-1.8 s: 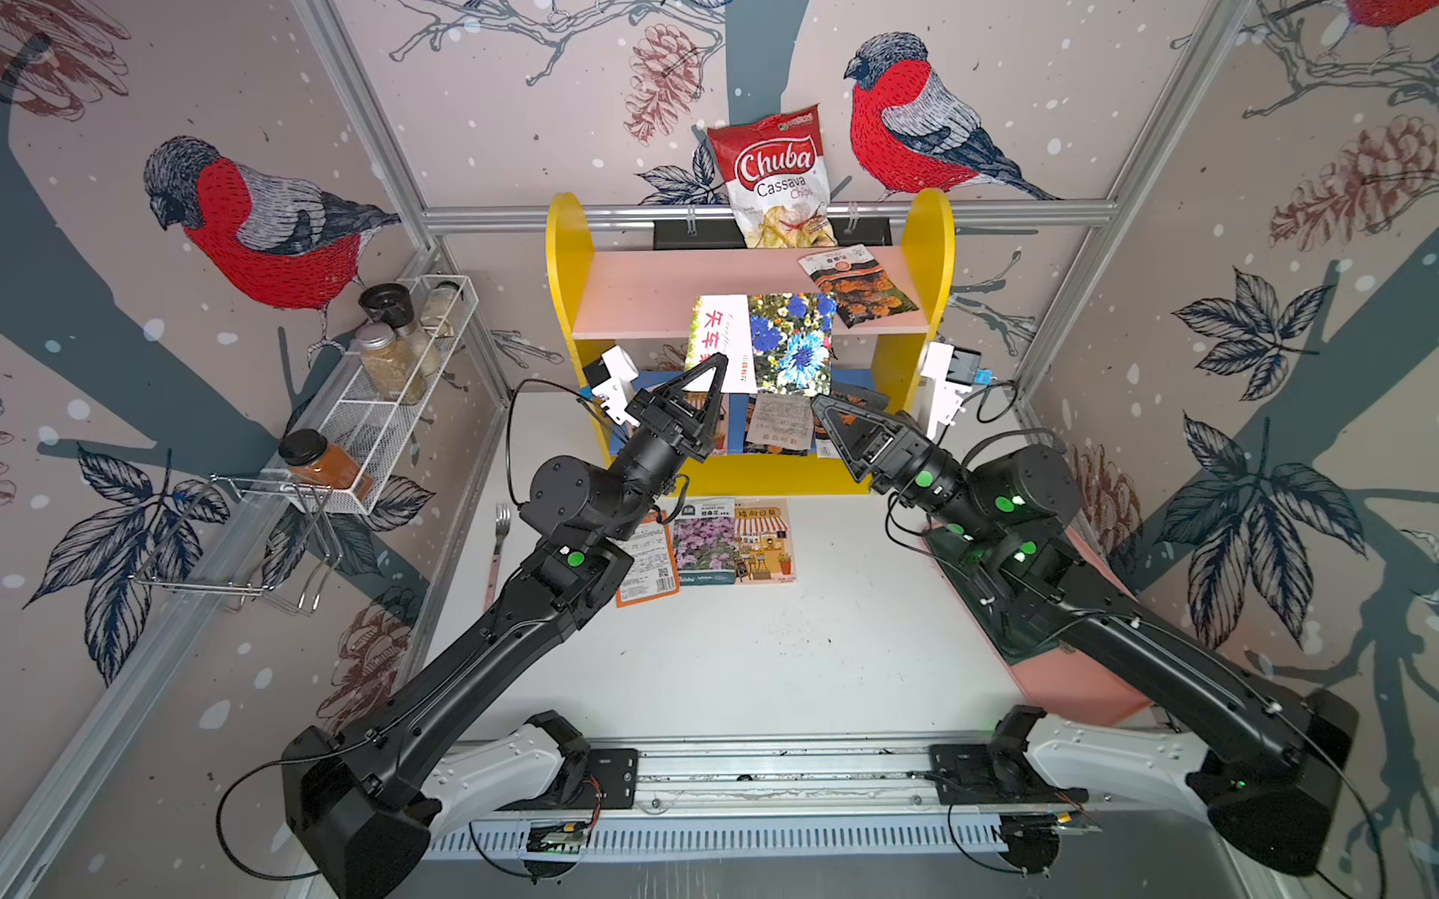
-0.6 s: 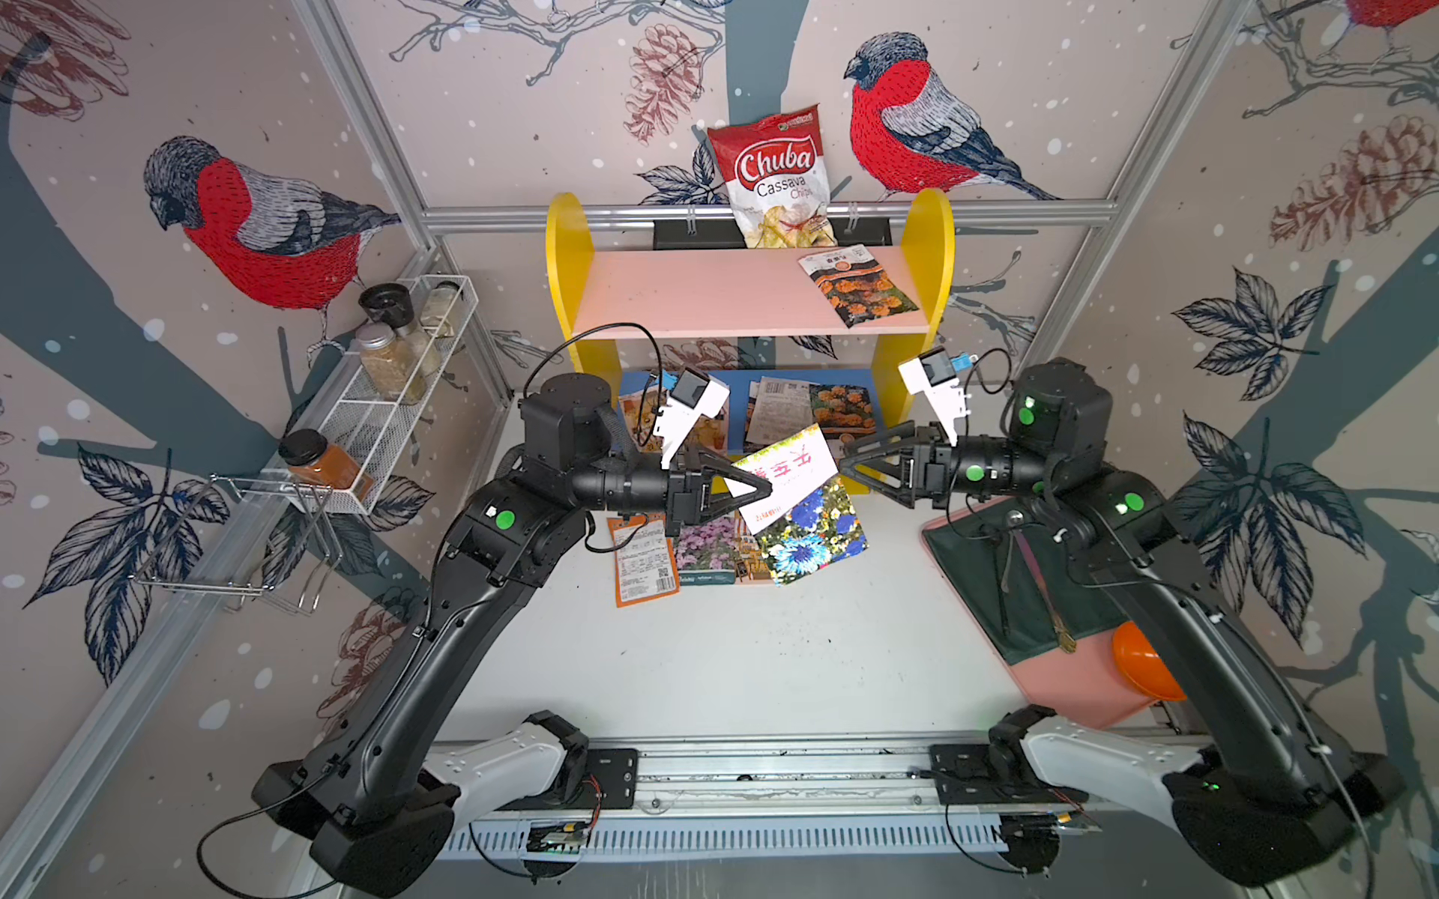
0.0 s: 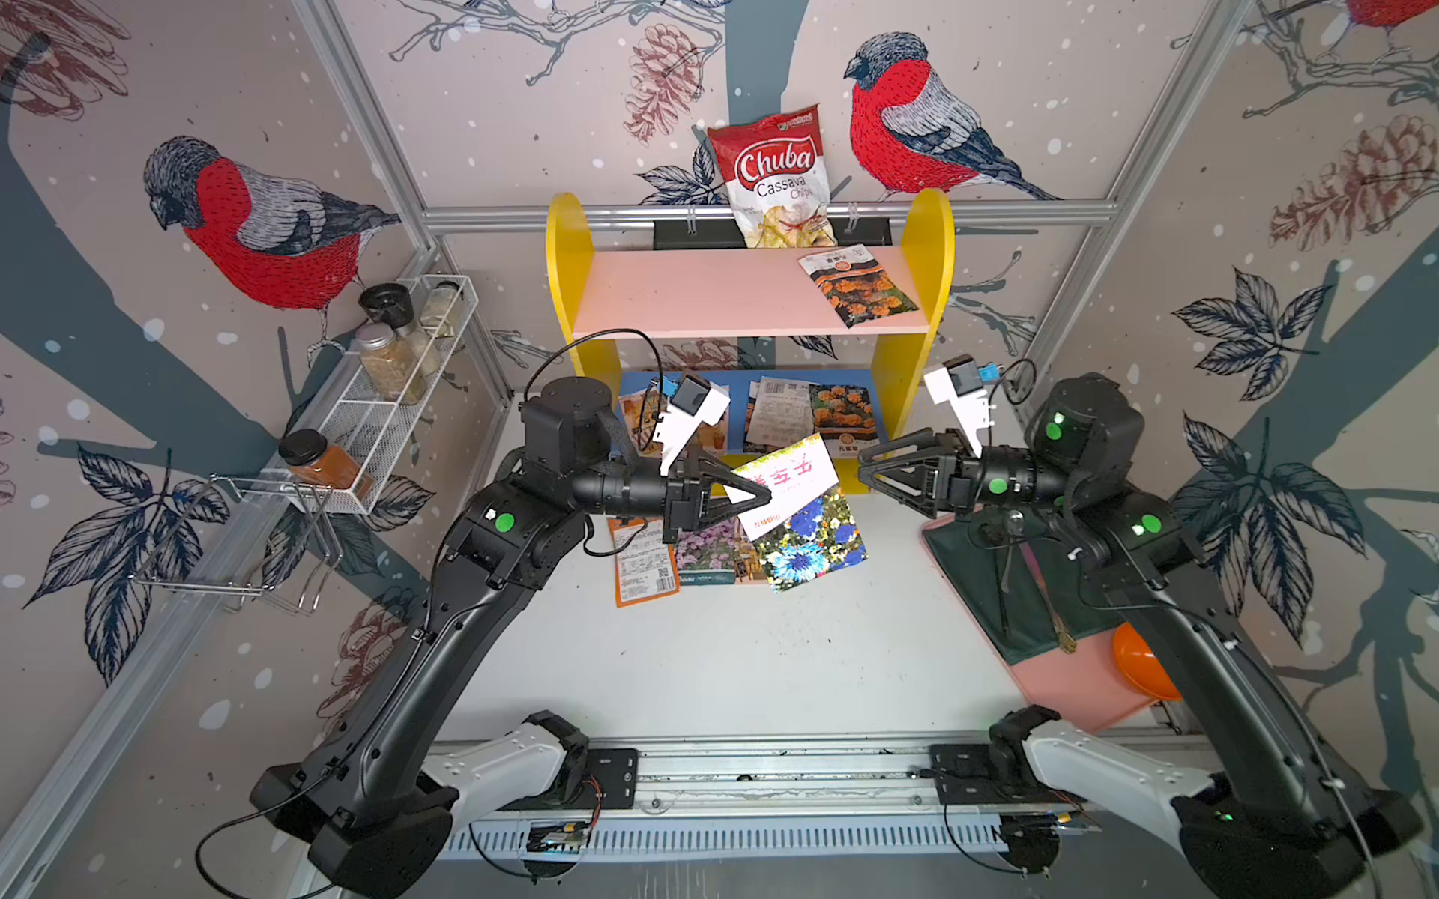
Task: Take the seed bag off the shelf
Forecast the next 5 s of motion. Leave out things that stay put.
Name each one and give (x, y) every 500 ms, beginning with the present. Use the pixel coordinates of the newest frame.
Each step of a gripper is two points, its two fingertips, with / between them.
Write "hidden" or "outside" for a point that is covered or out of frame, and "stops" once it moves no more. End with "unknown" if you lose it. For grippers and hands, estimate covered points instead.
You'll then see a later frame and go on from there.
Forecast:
blue flower seed bag: (801, 512) (799, 512) (798, 511) (820, 490) (837, 502) (831, 526) (818, 541) stops
robot's left gripper: (768, 493)/(769, 496) (769, 494)/(770, 496) (770, 493)/(770, 495) (749, 457)/(768, 492) (693, 460)/(736, 491) (685, 479)/(728, 507) (685, 484)/(727, 510) stops
robot's right gripper: (860, 474)/(858, 458) (845, 498)/(838, 479) (826, 496)/(825, 491) (839, 482)/(839, 481) (872, 480)/(872, 481) (847, 517)/(848, 517) (832, 529)/(834, 529) (825, 520)/(826, 521) (830, 522)/(831, 523) (827, 525)/(834, 527) (819, 530)/(845, 532)

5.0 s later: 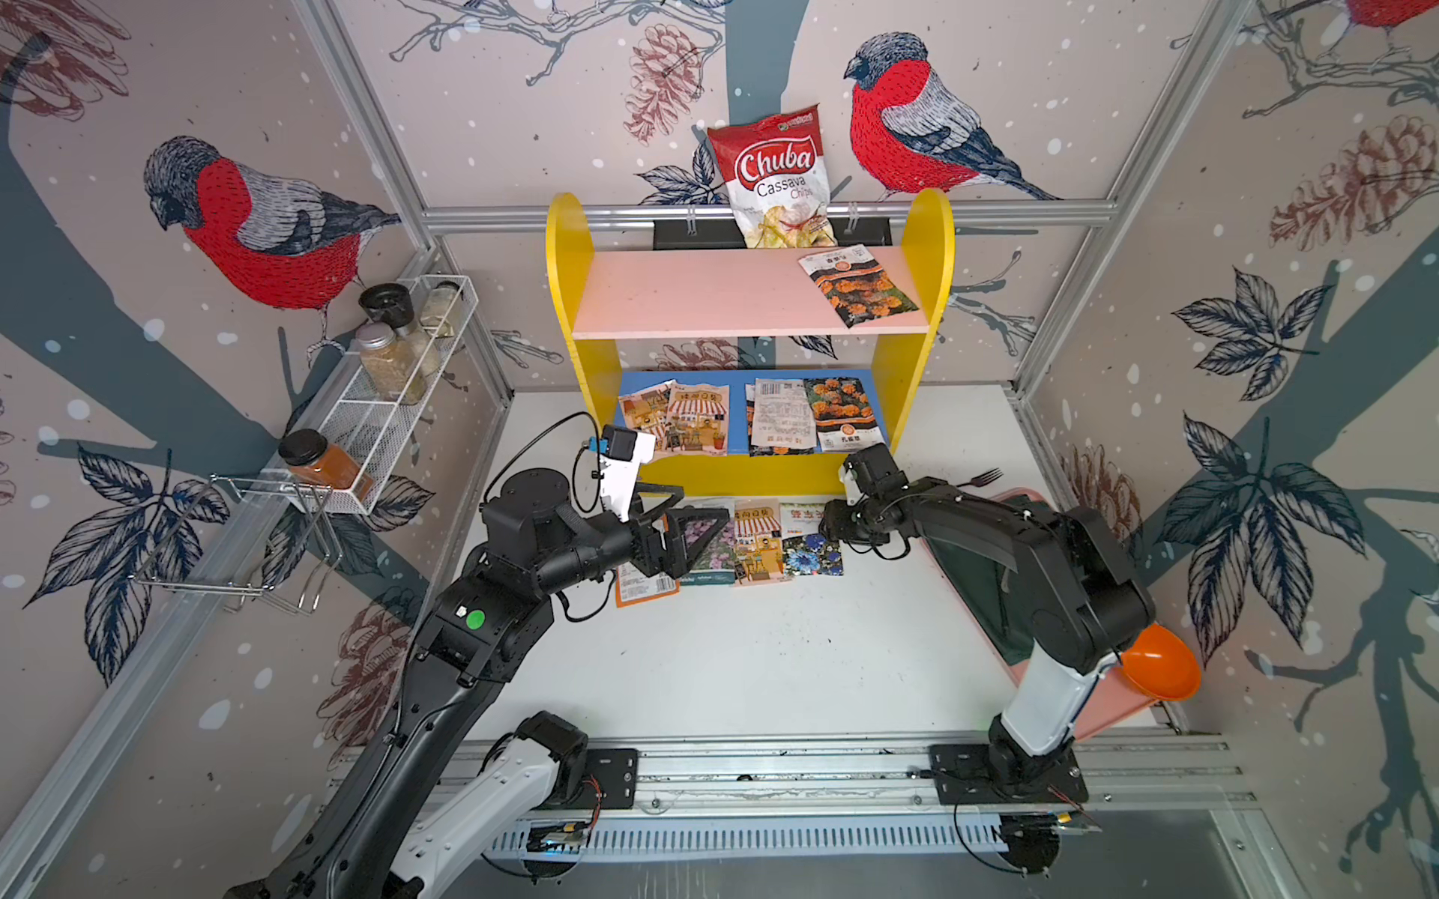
robot's left gripper: (684, 492)/(727, 514) (686, 481)/(729, 500) (687, 481)/(728, 498) (688, 477)/(730, 493) (689, 477)/(730, 494) (689, 477)/(730, 495) (691, 478)/(732, 494) (693, 475)/(734, 492) (696, 465)/(737, 480) (722, 422)/(756, 419) (777, 382)/(804, 358)
robot's right gripper: (819, 530)/(845, 532) (810, 509)/(858, 509) (820, 429)/(876, 418) (818, 349)/(886, 340) (840, 267)/(912, 272) (836, 270)/(902, 273) (833, 279)/(896, 282) (817, 305)/(881, 300) (816, 315)/(882, 308) (834, 307)/(903, 303) (884, 364)/(949, 360)

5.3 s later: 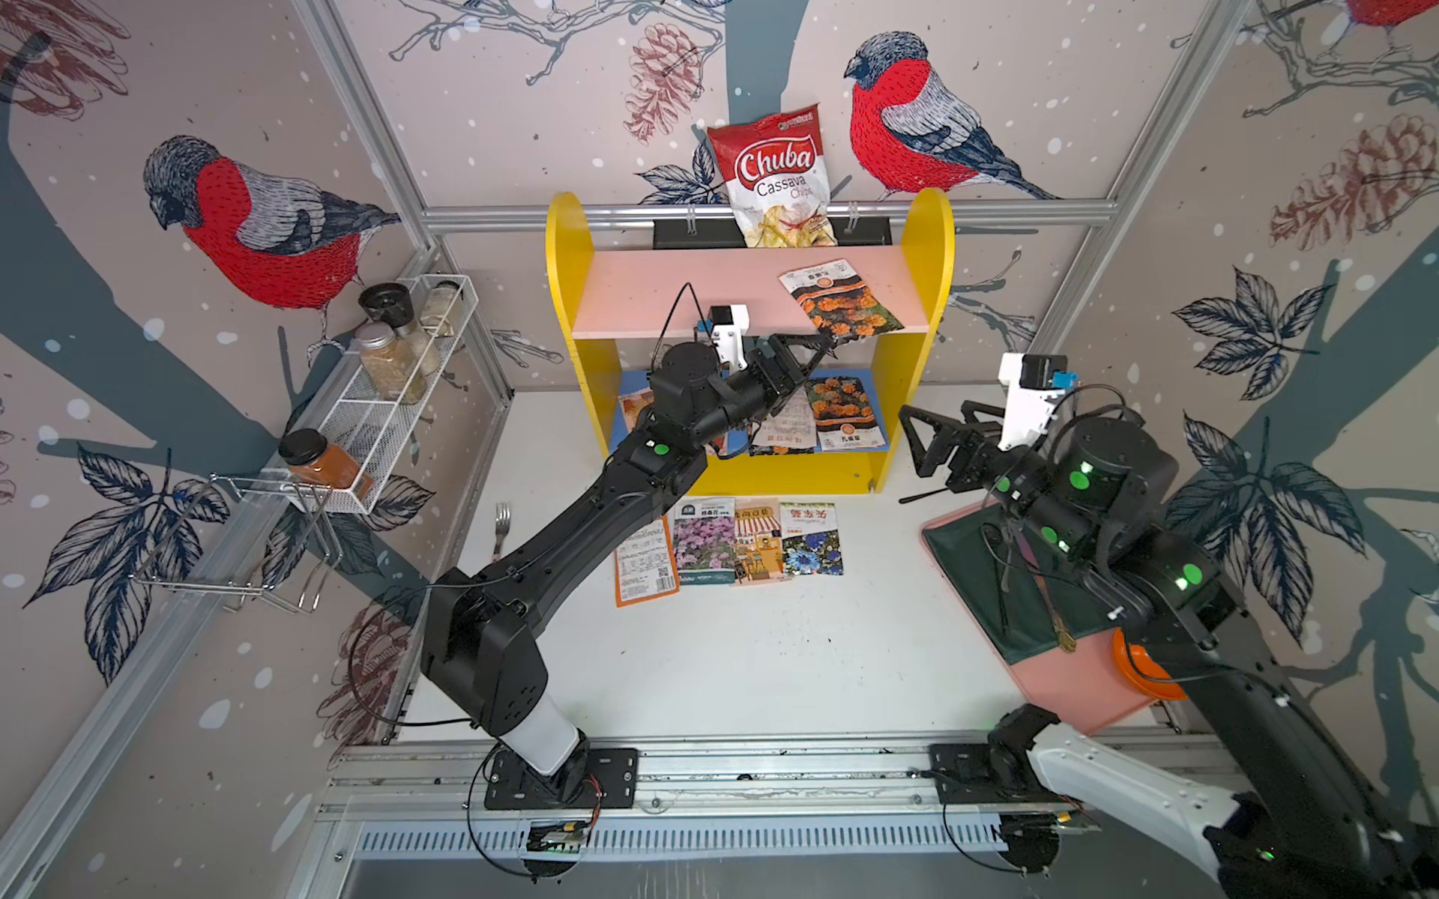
orange marigold seed bag: (839, 301) (839, 301) (839, 301) (840, 298) (842, 294) (852, 288) (865, 358) (878, 427) (887, 489) (881, 516) (876, 533)
robot's left gripper: (807, 367)/(829, 340) (830, 355)/(844, 332) (839, 341)/(847, 324) (842, 338)/(847, 327) (846, 330)/(846, 328) (855, 329)/(855, 327) (881, 374)/(882, 373) (886, 491)/(888, 490) (882, 528)/(884, 527) (876, 553)/(877, 552) (876, 563)/(877, 563)
robot's right gripper: (903, 411)/(961, 406) (907, 440)/(958, 430) (906, 442)/(956, 434) (909, 443)/(958, 433) (908, 443)/(958, 434) (917, 443)/(966, 433) (931, 469)/(980, 453) (930, 531)/(972, 511) (927, 547)/(970, 527) stops

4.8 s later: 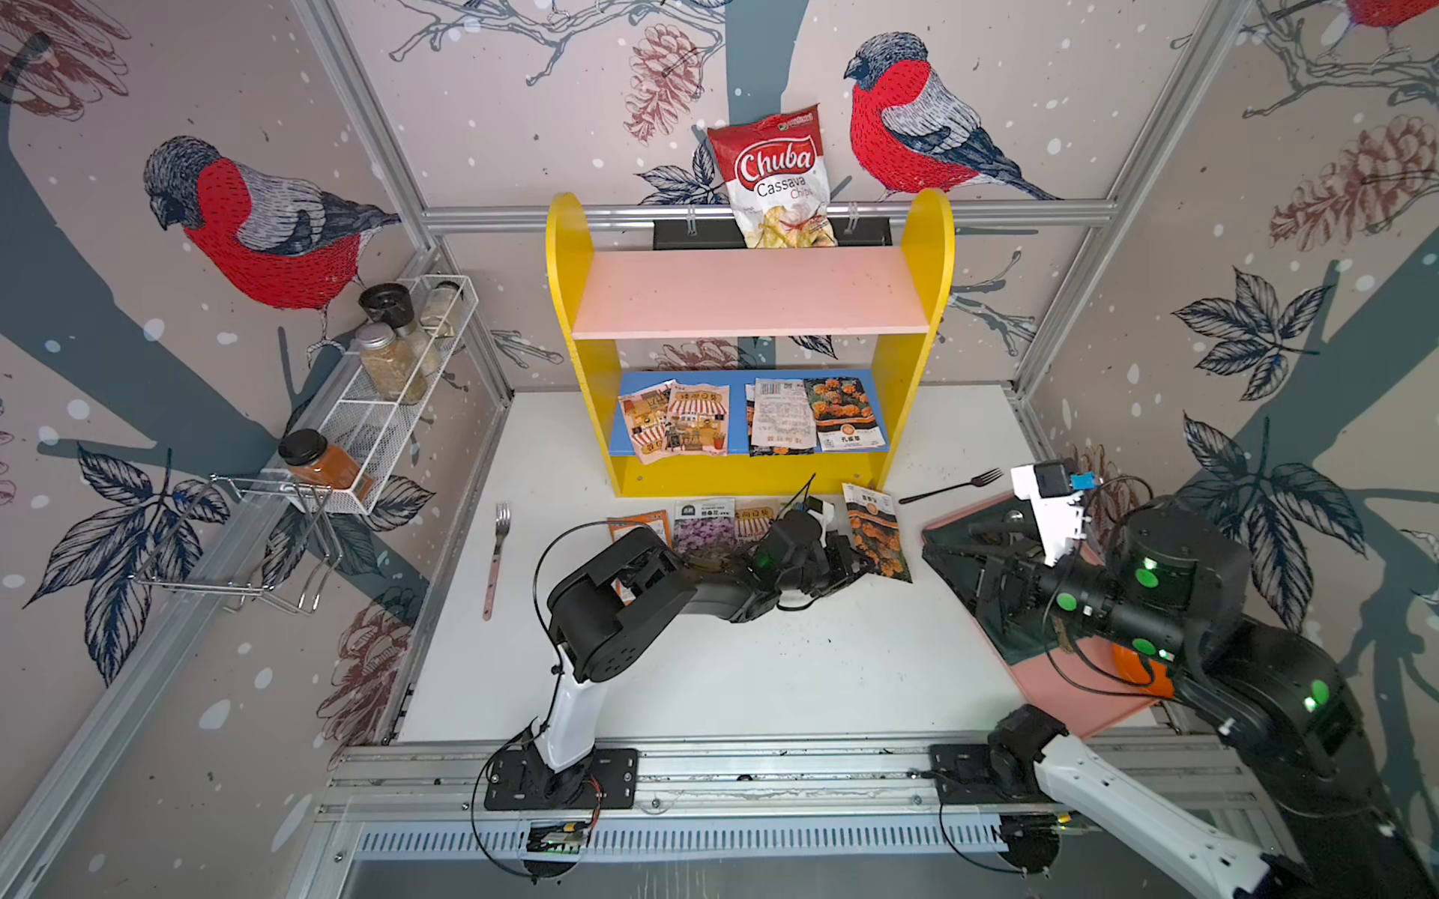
robot's left gripper: (873, 564)/(875, 563) (875, 566)/(876, 565) (863, 572)/(871, 569) (850, 578)/(884, 561) (838, 565)/(881, 550) (761, 535)/(805, 522) (646, 520)/(685, 494) (627, 516)/(645, 489) (638, 486)/(645, 471) (640, 467)/(645, 454) (644, 460)/(645, 457)
robot's right gripper: (923, 549)/(966, 529) (921, 552)/(964, 533) (922, 554)/(964, 536) (922, 556)/(964, 538) (914, 554)/(956, 536) (895, 530)/(939, 521) (811, 509)/(858, 497) (774, 497)/(821, 483) (771, 496)/(818, 480) (763, 499)/(812, 484) (738, 499)/(787, 481)

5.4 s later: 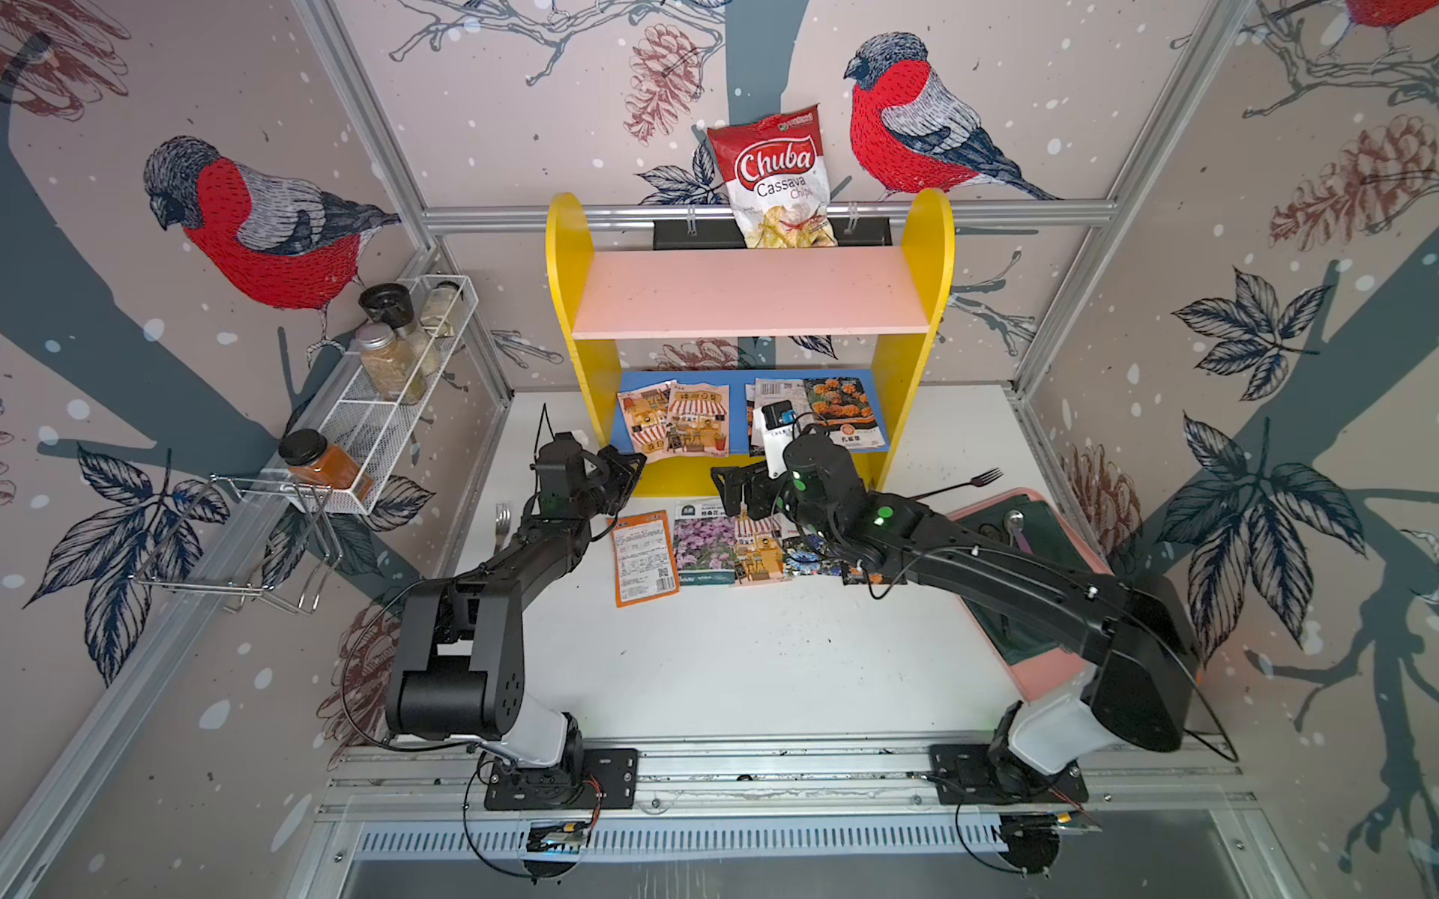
seed bag with striped awning print: (654, 420) (657, 420) (659, 420) (659, 422) (658, 434) (655, 453) (656, 462) (653, 458) (652, 465) (658, 479) (674, 487)
robot's left gripper: (643, 458)/(644, 456) (642, 451)/(643, 449) (649, 452)/(650, 450) (648, 450)/(649, 449) (646, 467)/(646, 465) (639, 489)/(640, 487) (637, 498)/(638, 497) (632, 494)/(634, 493) (630, 502)/(631, 501) (630, 517)/(631, 516) (646, 537)/(647, 536)
robot's right gripper: (713, 471)/(767, 455) (681, 463)/(734, 439) (664, 465)/(715, 439) (687, 452)/(738, 429) (697, 445)/(747, 424) (694, 451)/(744, 428) (695, 454)/(744, 431) (697, 445)/(745, 424) (702, 418)/(751, 399) (700, 444)/(750, 422) (724, 477)/(745, 472)

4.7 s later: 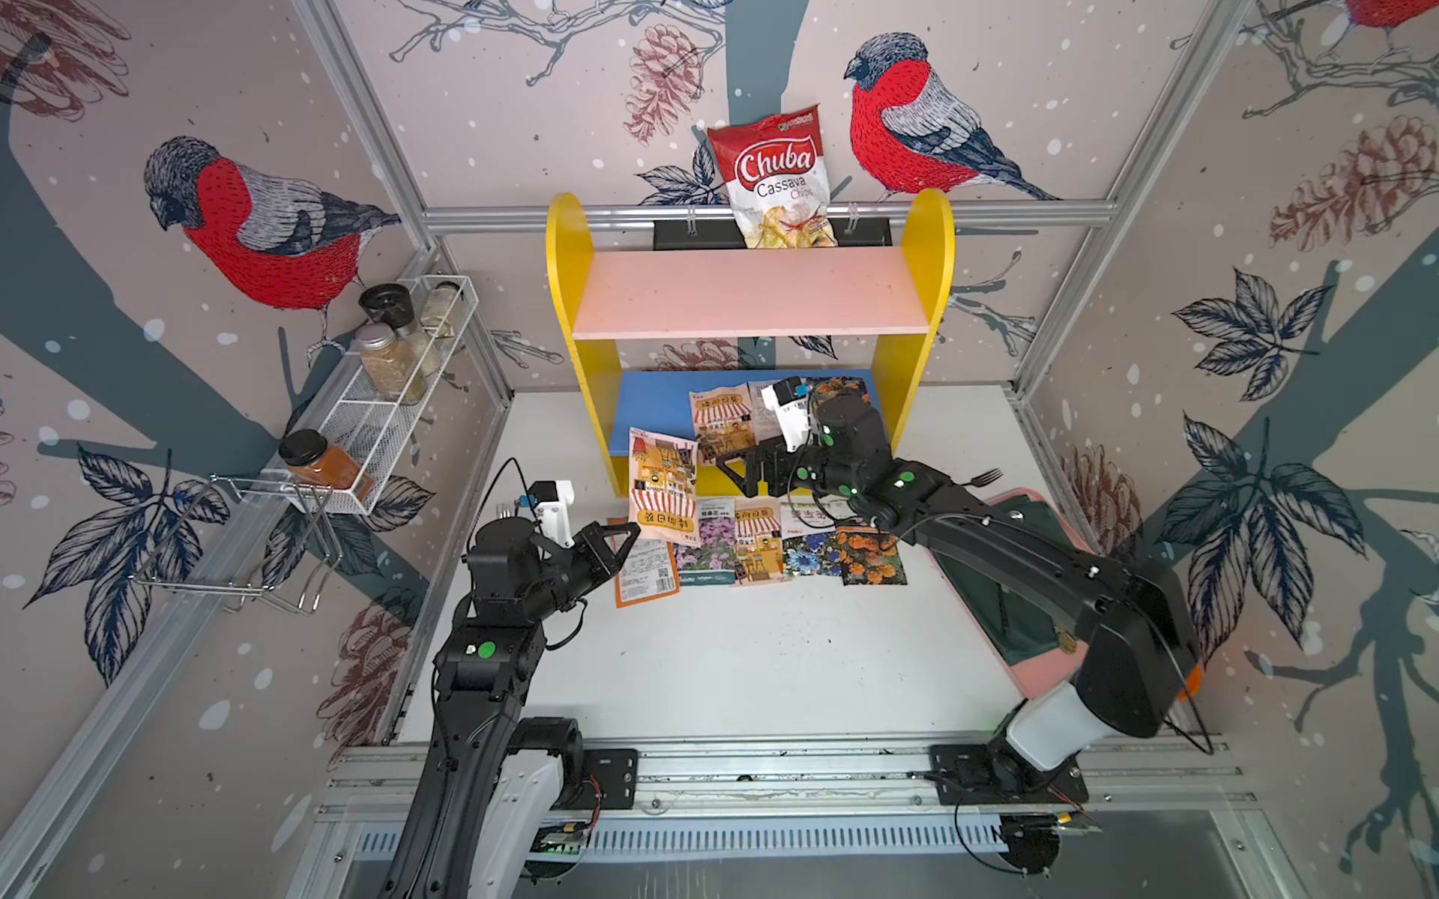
seed bag with striped awning print: (663, 488) (684, 485) (688, 485) (692, 485) (711, 493) (696, 556) (675, 616) (654, 638) (648, 648) stops
robot's left gripper: (636, 528)/(637, 527) (648, 536)/(649, 536) (651, 539)/(652, 538) (651, 537)/(652, 536) (635, 543)/(656, 536) (644, 562)/(665, 555) (662, 580)/(683, 581) (645, 583)/(667, 583) stops
robot's right gripper: (717, 462)/(758, 447) (722, 485)/(733, 485) (717, 486)/(719, 487) (715, 487)/(715, 487) (744, 480)/(744, 480) (716, 556)/(717, 556) (690, 617)/(691, 617) (670, 633)/(671, 633) (660, 639)/(662, 640) (661, 648)/(671, 648) (648, 641)/(675, 637)

